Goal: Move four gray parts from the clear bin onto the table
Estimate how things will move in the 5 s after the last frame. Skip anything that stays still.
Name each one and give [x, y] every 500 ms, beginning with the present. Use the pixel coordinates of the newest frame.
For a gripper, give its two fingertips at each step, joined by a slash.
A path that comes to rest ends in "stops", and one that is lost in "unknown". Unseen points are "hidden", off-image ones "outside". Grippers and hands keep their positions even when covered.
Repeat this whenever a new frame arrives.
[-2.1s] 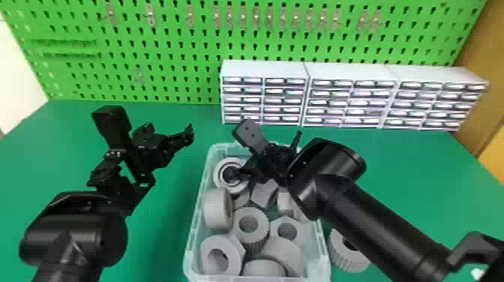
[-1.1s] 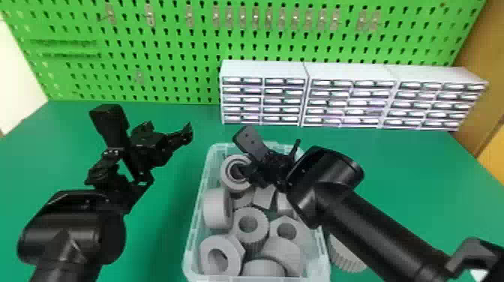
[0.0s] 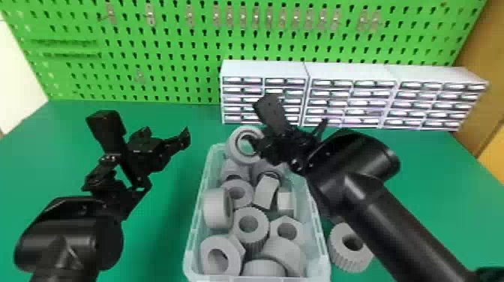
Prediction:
gray ball bearing: [246, 145] [300, 131] [363, 158] [393, 196] [396, 218] [396, 225] [396, 232] stops
robot's right gripper: [252, 136]/[259, 130] [308, 123]/[317, 119] [384, 153]/[395, 153] [403, 193]/[414, 193] [409, 221]/[420, 222] [407, 229]/[418, 230] [407, 229]/[418, 230] [399, 227]/[428, 229] [400, 220]/[430, 221] [400, 189]/[431, 189] [363, 141]/[391, 140]

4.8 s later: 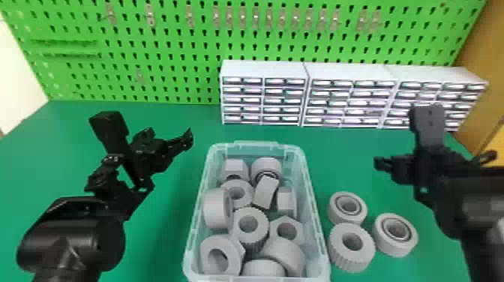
robot's right gripper: [382, 159]/[412, 157] [327, 130]/[353, 128] [275, 147]/[298, 144] [250, 171]/[271, 169] [245, 195]/[265, 195] [243, 201]/[263, 202] [238, 205]/[259, 205] [238, 206]/[258, 205] [232, 204]/[250, 202] [223, 202]/[242, 197] [213, 208]/[231, 202]

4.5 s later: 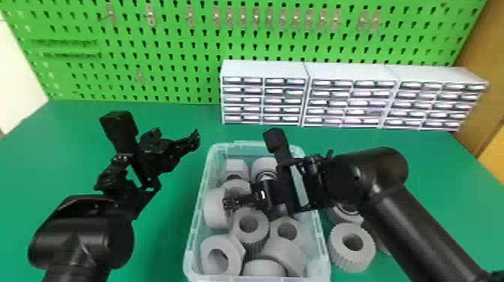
smooth gray ring: [218, 209] [218, 208] [217, 208] [217, 207] [217, 205] [218, 203] [239, 180] [287, 159] [346, 161] [391, 187] [401, 195]
robot's right gripper: [223, 202]/[242, 197] [213, 208]/[231, 202] [206, 206]/[222, 201] [199, 211]/[214, 206] [199, 208]/[206, 205] [201, 206]/[209, 203] [225, 183]/[232, 180] [269, 157]/[276, 155] [328, 158]/[336, 158] [371, 182]/[380, 184] [391, 196]/[401, 197]

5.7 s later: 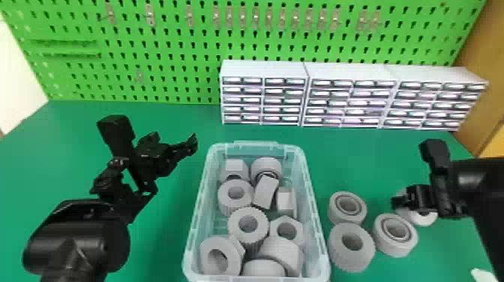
smooth gray ring: [416, 206] [408, 208] [399, 210] [400, 212] stops
robot's left gripper: [163, 134]/[197, 135] [163, 134]/[198, 135] [163, 134]/[197, 135] [164, 134]/[198, 136] [164, 134]/[198, 136] [163, 135]/[197, 136] [162, 136]/[196, 137] [162, 136]/[196, 138] [161, 136]/[195, 138] [154, 116]/[192, 122] [140, 99]/[182, 106]
robot's right gripper: [394, 204]/[404, 205] [385, 206]/[395, 206] [379, 208]/[388, 209] [375, 211]/[394, 212] [374, 210]/[396, 211] [375, 207]/[397, 207] [378, 176]/[402, 174] [386, 146]/[411, 146] [397, 130]/[422, 133] [402, 116]/[429, 119] [435, 104]/[468, 105]

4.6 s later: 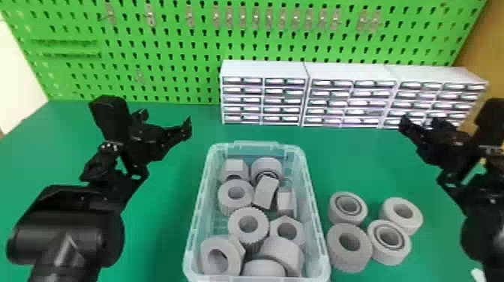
robot's left gripper: [152, 111]/[191, 118] [138, 96]/[180, 103] [135, 92]/[178, 99] [135, 91]/[179, 97] [138, 90]/[183, 97] [131, 85]/[178, 88] [134, 92]/[179, 95] [134, 95]/[179, 100] [130, 99]/[174, 103] [128, 98]/[172, 102] [125, 99]/[169, 104]
robot's right gripper: [405, 114]/[433, 116] [444, 103]/[478, 105] [437, 99]/[471, 100] [420, 105]/[452, 104] [410, 106]/[442, 105] [407, 100]/[438, 98] [401, 99]/[432, 97] [396, 103]/[426, 100] [393, 103]/[422, 101] [390, 106]/[419, 104] [391, 107]/[420, 105]

